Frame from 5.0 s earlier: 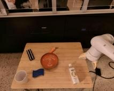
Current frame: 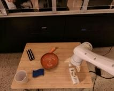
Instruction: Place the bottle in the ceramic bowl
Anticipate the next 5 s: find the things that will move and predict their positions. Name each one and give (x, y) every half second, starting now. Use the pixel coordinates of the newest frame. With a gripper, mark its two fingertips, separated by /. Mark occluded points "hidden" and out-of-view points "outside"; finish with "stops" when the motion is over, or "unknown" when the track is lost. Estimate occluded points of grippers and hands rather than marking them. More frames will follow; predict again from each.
robot's right gripper: (77, 71)/(65, 64) (77, 71)/(65, 64) (77, 71)/(65, 64) (76, 72)/(65, 64) (76, 72)/(64, 65) (76, 72)/(64, 65) (75, 73)/(64, 65) (75, 73)/(64, 66) (74, 73)/(63, 66) (74, 73)/(63, 66) (75, 71)/(63, 68)

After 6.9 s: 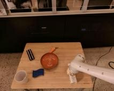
white labeled plastic bottle: (72, 74) (72, 71) (72, 70) (72, 68) (71, 66) (70, 65) (67, 63) (64, 61) (61, 59) (59, 57) (57, 56)
robot's right gripper: (74, 74)/(67, 75) (73, 71)/(68, 72) (71, 70)/(69, 70) (72, 68)/(68, 68) (71, 66)/(67, 67) (70, 65)/(65, 65) (68, 63)/(63, 63) (64, 61)/(60, 62) (60, 59)/(59, 59) (59, 58)/(58, 58) (57, 56)/(56, 57)

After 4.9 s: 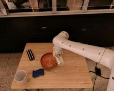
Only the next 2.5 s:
white labeled plastic bottle: (57, 56) (55, 56) (54, 56) (53, 56) (52, 55) (52, 55)
robot's right gripper: (57, 57)/(56, 57) (55, 56)/(54, 56) (53, 56)/(52, 56) (53, 56)/(52, 56) (52, 56)/(51, 56) (53, 55)/(50, 56)

